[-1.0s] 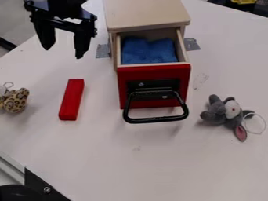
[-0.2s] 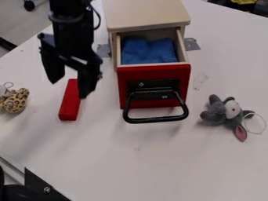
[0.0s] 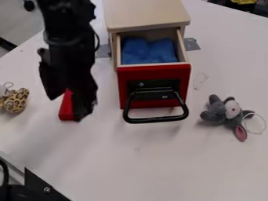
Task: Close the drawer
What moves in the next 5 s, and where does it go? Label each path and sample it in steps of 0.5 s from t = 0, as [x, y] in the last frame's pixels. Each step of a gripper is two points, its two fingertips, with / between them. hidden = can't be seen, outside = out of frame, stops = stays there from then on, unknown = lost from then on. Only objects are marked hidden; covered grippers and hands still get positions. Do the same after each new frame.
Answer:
red wooden drawer with black handle: [152, 70] [152, 70] [152, 70] [152, 70] [152, 70] [152, 70] [153, 68] [153, 60] [149, 47] [149, 45] [149, 43]
black robot gripper: [52, 99]/[78, 121] [58, 140]/[72, 173] [78, 160]/[84, 199] [96, 151]/[104, 187] [113, 142]/[125, 175] [125, 138]/[139, 170] [136, 135]/[151, 164] [147, 123]/[163, 147] [141, 99]/[161, 118] [130, 82]/[152, 98] [120, 65]/[144, 78]

